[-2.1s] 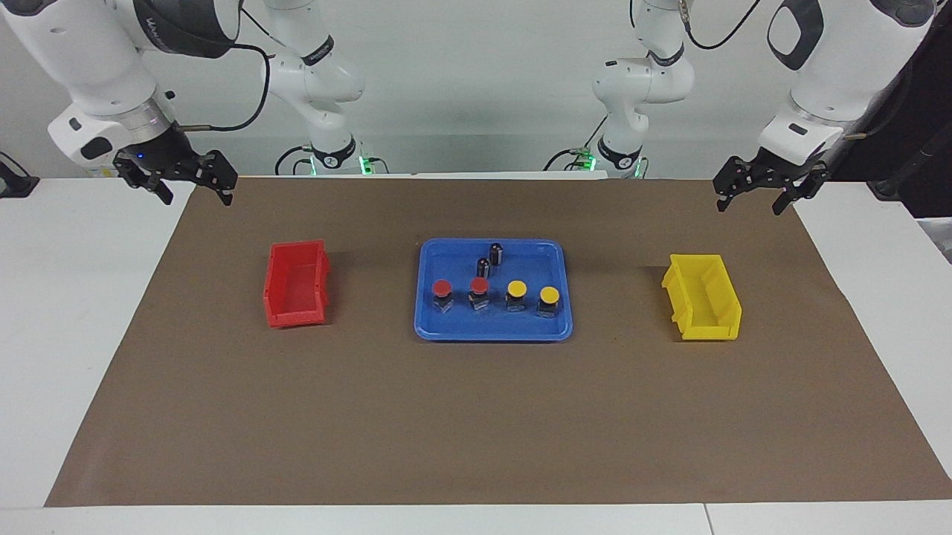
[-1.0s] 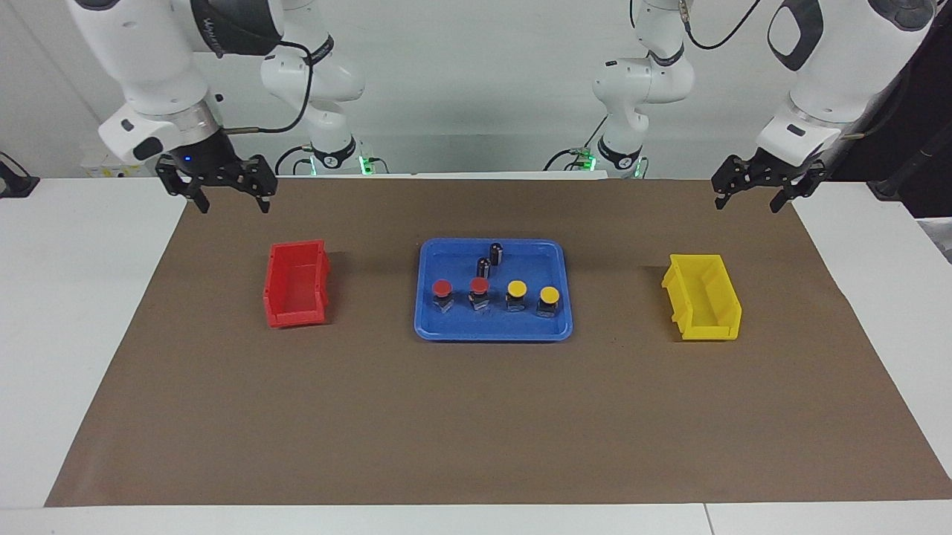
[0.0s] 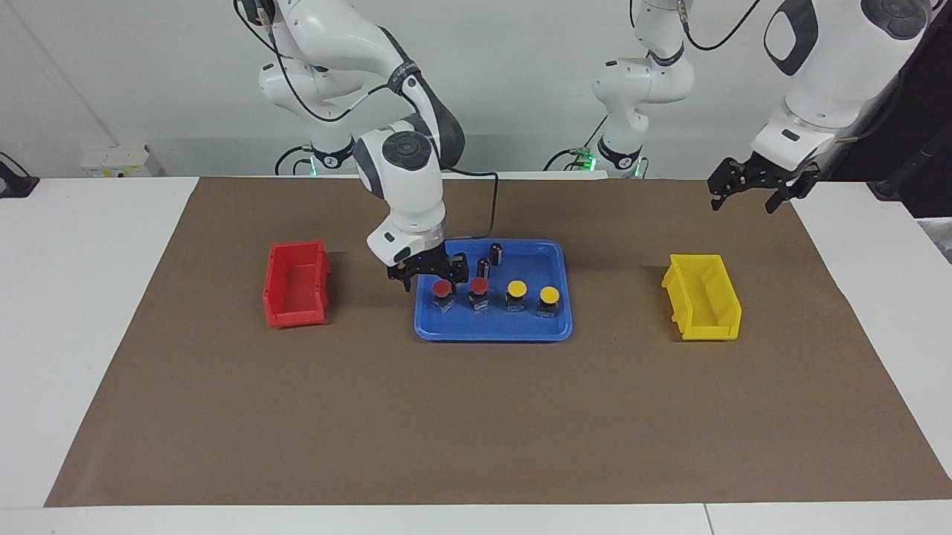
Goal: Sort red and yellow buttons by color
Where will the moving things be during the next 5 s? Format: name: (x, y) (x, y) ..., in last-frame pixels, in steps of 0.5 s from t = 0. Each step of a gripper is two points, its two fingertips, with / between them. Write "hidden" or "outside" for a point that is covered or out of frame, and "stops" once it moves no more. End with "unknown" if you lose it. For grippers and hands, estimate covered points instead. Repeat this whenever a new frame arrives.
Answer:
red button: (442, 294) (442, 294) (442, 294) (438, 293) (383, 278) (295, 255) (292, 264) (297, 270) stops
yellow button: (549, 300) (549, 300) (549, 300) (549, 300) (549, 300) (549, 300) (549, 300) (552, 298) (597, 285) (703, 281) (711, 284)
robot's left gripper: (720, 206)/(771, 208) (721, 207)/(771, 208) (726, 207)/(775, 208) (722, 216)/(772, 217) (592, 272)/(631, 269) (543, 302)/(572, 299) (538, 301)/(568, 297) (542, 302)/(559, 299) (591, 279)/(610, 276) (711, 279)/(730, 277) (717, 281)/(733, 278)
robot's right gripper: (410, 290)/(453, 292) (424, 291)/(460, 291) (428, 291)/(461, 291) (434, 293)/(452, 293) (366, 274)/(386, 275) (272, 249)/(292, 246) (283, 262)/(301, 260) (289, 268)/(307, 266) (288, 268)/(310, 266) (285, 264)/(309, 261) (378, 260)/(407, 259)

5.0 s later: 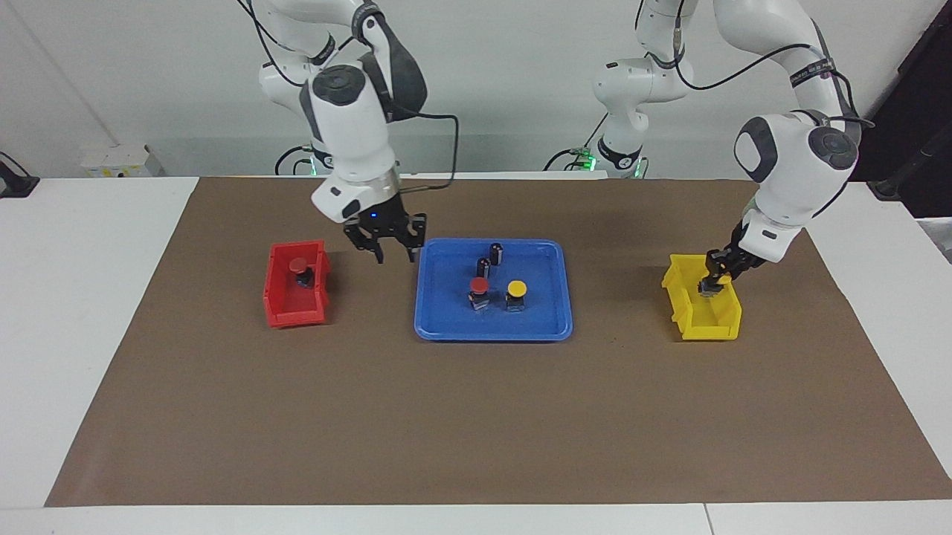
red button: (479, 293) (479, 293) (479, 293) (479, 293) (446, 290) (359, 282) (294, 276) (293, 283) (296, 290) stops
yellow button: (516, 294) (516, 294) (516, 294) (516, 294) (516, 294) (516, 294) (516, 294) (516, 294) (517, 295) (518, 297) (568, 294)
robot's left gripper: (717, 281)/(733, 278) (700, 284)/(716, 280) (706, 272)/(734, 266) (730, 237)/(774, 231) (724, 216)/(774, 215) (587, 286)/(630, 285) (508, 293)/(548, 291) (503, 299)/(540, 297) (498, 297)/(535, 295) (509, 298)/(526, 295) (565, 295)/(583, 291)
robot's right gripper: (378, 260)/(407, 259) (455, 288)/(486, 288) (464, 291)/(494, 290) (467, 290)/(496, 288) (470, 289)/(488, 289) (334, 270)/(355, 270) (275, 272)/(296, 270) (278, 280)/(297, 279) (288, 289)/(306, 288) stops

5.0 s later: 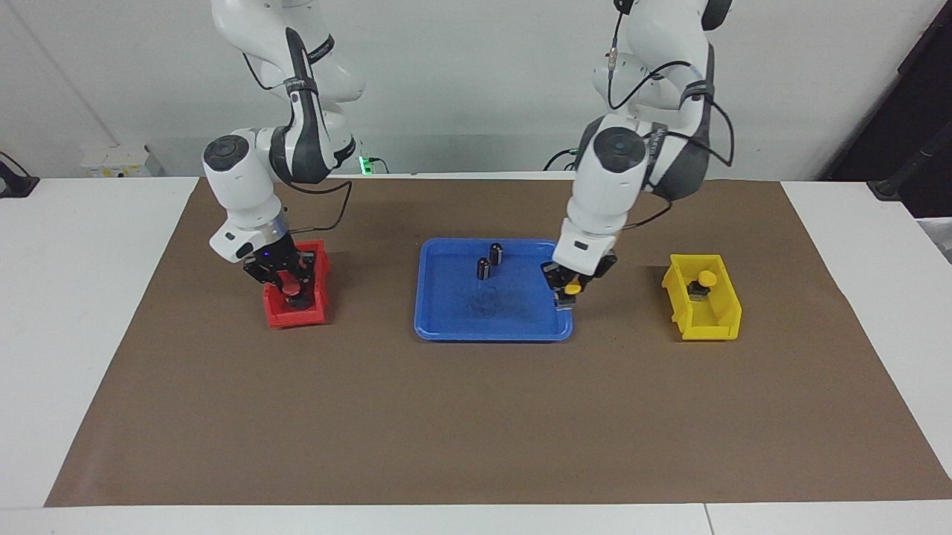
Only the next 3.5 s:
yellow button: (568, 294) (701, 301) (734, 306) (720, 308) (711, 313) stops
robot's left gripper: (565, 295)/(583, 291) (702, 298)/(722, 296) (738, 303)/(757, 302) (717, 305)/(736, 304) (707, 316)/(726, 315) (709, 312)/(740, 311) (724, 282)/(771, 282) (745, 220)/(796, 220)
robot's right gripper: (283, 292)/(304, 289) (276, 289)/(302, 285) (247, 255)/(281, 249) (184, 194)/(240, 189) (176, 197)/(232, 193) stops

